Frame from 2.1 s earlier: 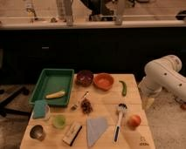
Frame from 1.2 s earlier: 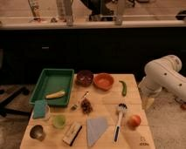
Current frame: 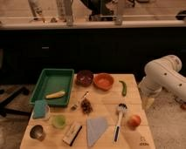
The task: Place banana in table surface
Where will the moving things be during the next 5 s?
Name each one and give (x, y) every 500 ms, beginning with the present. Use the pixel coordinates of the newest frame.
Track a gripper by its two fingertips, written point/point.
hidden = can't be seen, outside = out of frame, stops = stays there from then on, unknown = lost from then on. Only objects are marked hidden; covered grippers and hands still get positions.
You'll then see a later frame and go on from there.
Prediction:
robot's right gripper: (143, 110)/(137, 88) (143, 110)/(137, 89) (145, 114)/(139, 92) (147, 123)/(139, 99) (145, 130)/(133, 106) (143, 137)/(128, 113) (143, 137)/(128, 112) (138, 141)/(123, 116) (125, 145)/(109, 122) (113, 146)/(96, 125) (103, 145)/(86, 124)

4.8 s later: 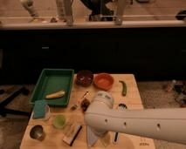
robot's right gripper: (107, 146)/(90, 125) (99, 142)/(83, 121) (94, 136)/(79, 116) (92, 132)/(77, 112) (84, 129)/(70, 110) (79, 128)/(65, 110) (79, 128)/(65, 110) (72, 125)/(57, 109) (67, 119)/(52, 104) (65, 112)/(50, 99) (61, 106)/(47, 94)

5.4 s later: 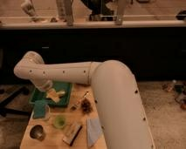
robot's right gripper: (57, 103)/(45, 91) (53, 103)/(46, 88) (52, 103)/(47, 88) (52, 103)/(48, 87) (54, 103)/(50, 87) (53, 101)/(49, 86) (51, 100)/(48, 85) (52, 100)/(52, 86) (53, 101)/(54, 87) (54, 101)/(55, 88) (55, 101)/(55, 88)

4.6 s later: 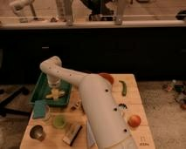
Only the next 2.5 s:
pale yellow banana: (56, 95) (56, 95) (56, 94) (55, 93) (52, 92) (50, 91)
robot's right gripper: (55, 101)/(55, 88) (56, 101)/(55, 88) (57, 98)/(56, 91) (56, 93)/(56, 93) (53, 92)/(52, 91) (49, 91)/(49, 90)

